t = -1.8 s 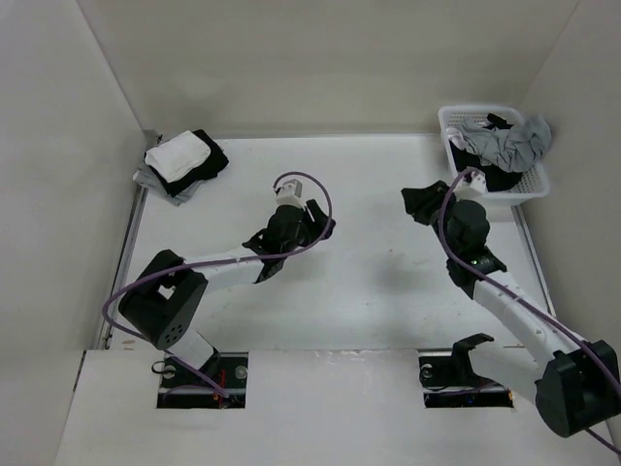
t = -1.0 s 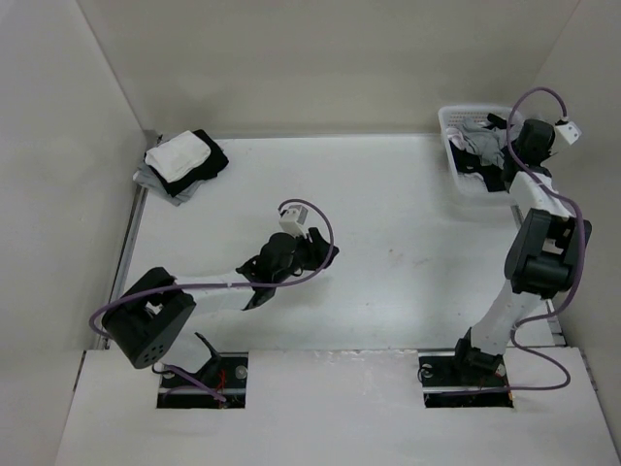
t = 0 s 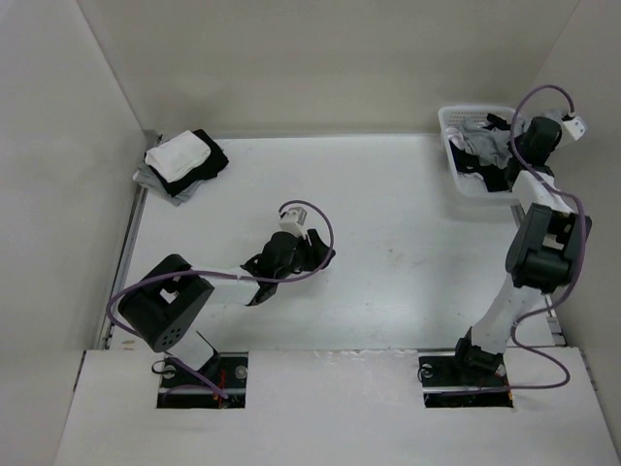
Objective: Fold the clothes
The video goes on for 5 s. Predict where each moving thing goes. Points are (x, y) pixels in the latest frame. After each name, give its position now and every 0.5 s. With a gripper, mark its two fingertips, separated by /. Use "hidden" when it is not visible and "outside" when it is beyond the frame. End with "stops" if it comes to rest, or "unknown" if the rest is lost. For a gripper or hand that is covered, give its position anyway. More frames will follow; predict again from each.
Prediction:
gray tank top: (507, 141) (446, 163) (384, 185) (333, 203) (333, 203) (333, 203) (333, 202) (335, 201) (350, 236) (335, 218) (328, 222)
robot's left gripper: (321, 251)/(334, 251) (308, 239)/(321, 238) (267, 221)/(278, 216) (257, 245)/(268, 240) (311, 282)/(325, 287) (318, 285)/(331, 294) (323, 291)/(327, 294) (315, 268)/(319, 269) (262, 166)/(266, 167) (211, 125)/(214, 125) (253, 103)/(258, 101)
robot's right gripper: (524, 138)/(524, 138) (514, 65)/(514, 65) (419, 96)/(419, 96) (368, 153)/(374, 158) (369, 237)/(370, 238) (364, 263)/(373, 266) (357, 270)/(364, 273) (356, 272)/(356, 272) (405, 175)/(405, 175) (446, 155)/(446, 155) (388, 86)/(388, 86)

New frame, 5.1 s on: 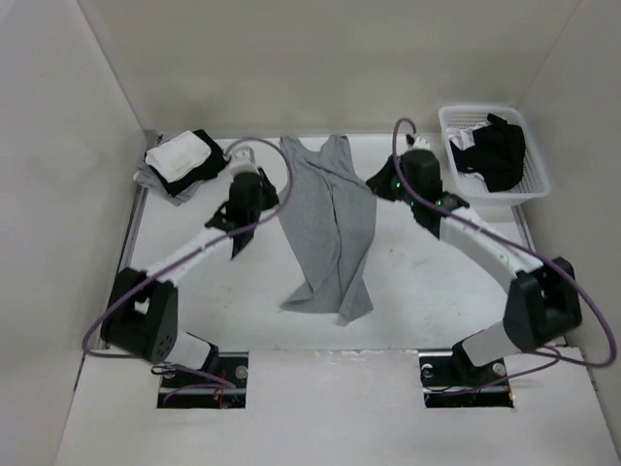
gray tank top: (327, 223) (327, 223) (327, 223) (327, 223) (327, 223) (327, 223) (327, 223) (327, 223) (326, 222) (324, 223) (318, 204)
robot's left gripper: (266, 189)/(274, 187) (283, 271)/(299, 272) (277, 300)/(292, 303) (279, 301)/(288, 303) (288, 297)/(292, 297) (285, 302)/(288, 302) (286, 301)/(289, 300) (286, 302)/(289, 302) (283, 276)/(286, 276) (159, 159)/(160, 158) (205, 103)/(208, 101)
robot's right gripper: (367, 181)/(367, 181) (364, 269)/(367, 269) (364, 273)/(370, 273) (362, 279)/(368, 278) (344, 300)/(356, 296) (335, 301)/(347, 297) (337, 305)/(349, 300) (342, 307)/(345, 306) (353, 280)/(353, 280) (491, 133)/(491, 133) (431, 73)/(431, 73)

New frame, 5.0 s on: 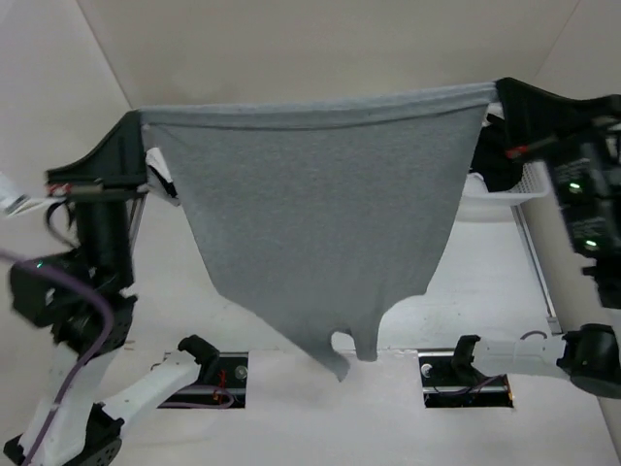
gray tank top: (318, 209) (316, 158) (310, 127) (309, 176) (311, 231) (314, 211) (316, 189) stops
robot's left gripper: (138, 109)/(139, 107) (218, 111)/(221, 108) (180, 47)/(182, 44) (228, 227)/(231, 225) (231, 272)/(234, 270) (251, 177)/(253, 174) (241, 180)/(248, 172) (242, 235)/(249, 226) (250, 221)/(253, 216) stops
robot's right gripper: (501, 73)/(501, 73) (383, 76)/(383, 76) (415, 29)/(415, 29) (369, 255)/(369, 255) (370, 312)/(370, 312) (371, 178)/(371, 178) (381, 169)/(385, 172) (376, 232)/(377, 233) (374, 234)/(380, 237) (371, 231)/(376, 235) (377, 228)/(377, 228)

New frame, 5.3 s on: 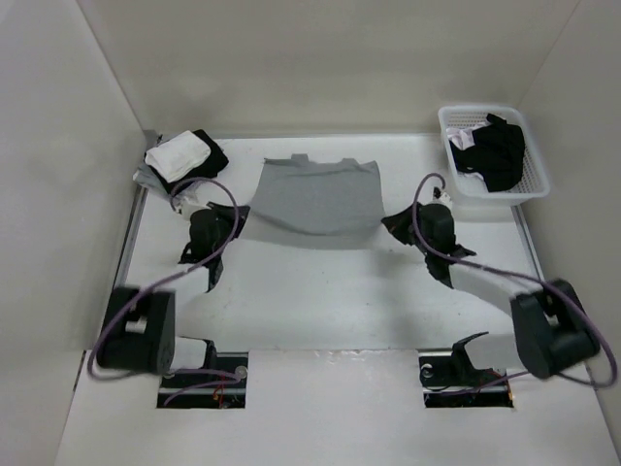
gray tank top: (317, 196) (320, 253) (319, 239) (318, 226) (320, 244) (321, 249) (325, 249) (339, 248) (336, 246) (328, 250) (328, 250)
robot's left gripper: (246, 208)/(247, 206) (214, 197)/(216, 196) (251, 200)/(253, 198) (246, 190)/(248, 188) (245, 238)/(247, 236) (234, 256)/(240, 250) (248, 254)/(253, 250) (280, 250)/(286, 247) (273, 244)/(278, 240) (266, 245)/(271, 240) (279, 250)/(287, 246)
robot's right gripper: (384, 219)/(384, 219) (424, 203)/(424, 203) (381, 196)/(381, 196) (390, 190)/(390, 190) (392, 248)/(392, 248) (393, 257)/(400, 263) (382, 251)/(382, 251) (408, 220)/(408, 220) (332, 229)/(332, 229) (297, 252)/(301, 252) (379, 244)/(379, 244)

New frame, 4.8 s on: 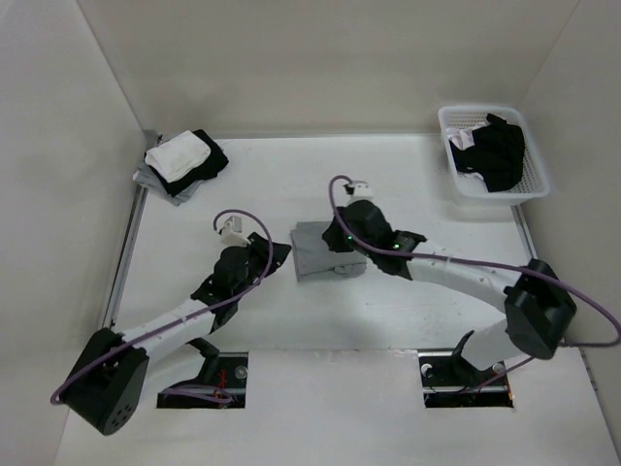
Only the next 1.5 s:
robot's left gripper: (282, 249)/(288, 245) (263, 253)/(273, 248) (247, 263)/(258, 257) unknown
robot's right gripper: (322, 236)/(322, 236) (403, 238)/(409, 241) (415, 235)/(423, 240) unknown

